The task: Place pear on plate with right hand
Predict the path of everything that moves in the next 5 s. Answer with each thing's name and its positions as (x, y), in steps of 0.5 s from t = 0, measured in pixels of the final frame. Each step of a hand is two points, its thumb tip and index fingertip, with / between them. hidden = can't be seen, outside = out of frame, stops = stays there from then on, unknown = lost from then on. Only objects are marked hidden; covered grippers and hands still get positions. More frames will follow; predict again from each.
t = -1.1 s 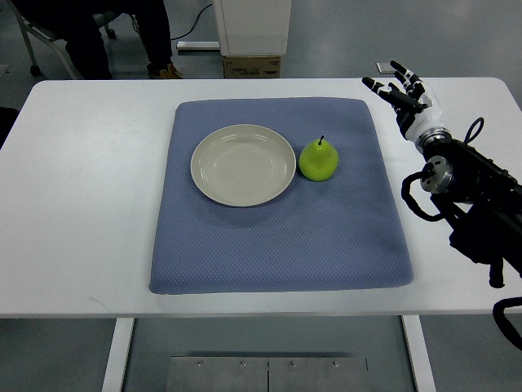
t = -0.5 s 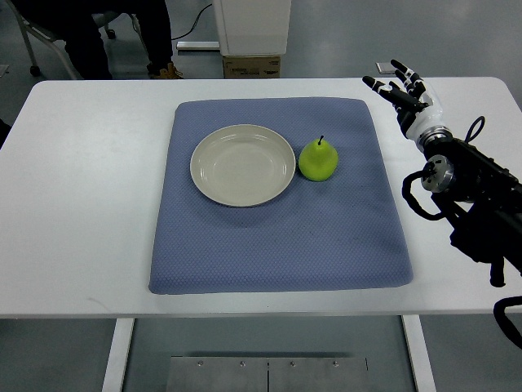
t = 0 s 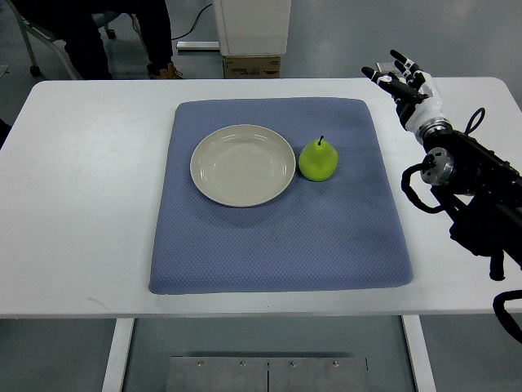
green pear: (318, 161) (318, 161) (318, 161) (318, 161) (318, 161) (318, 161) (318, 161) (318, 161) (317, 161) (314, 152) (302, 112)
black and white robot hand: (362, 69)/(391, 51) (365, 66)/(393, 47) (361, 69)/(389, 49) (344, 92)/(368, 65) (322, 111)/(339, 71) (300, 129)/(310, 78) (286, 141)/(290, 87) (296, 158)/(305, 106) (295, 176)/(305, 127) (297, 160)/(304, 122) (285, 120)/(293, 81)

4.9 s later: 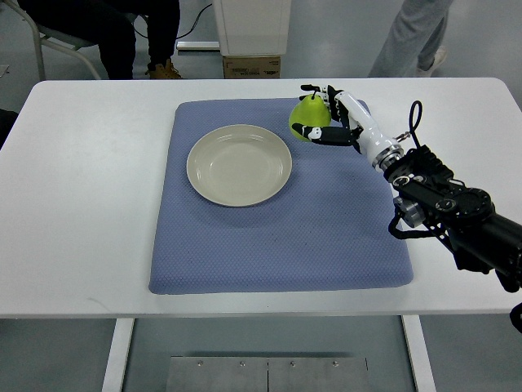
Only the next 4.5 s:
green pear: (310, 118) (277, 92) (267, 110) (264, 141) (266, 153) (264, 171) stops
black and white robot hand: (293, 126)/(301, 87) (259, 100)/(267, 59) (250, 119)/(255, 78) (246, 150)/(249, 110) (249, 163)/(251, 123) (250, 175)/(252, 121) (249, 167)/(251, 113) (280, 159)/(283, 106) (321, 127)/(337, 85) (351, 98)/(378, 70)

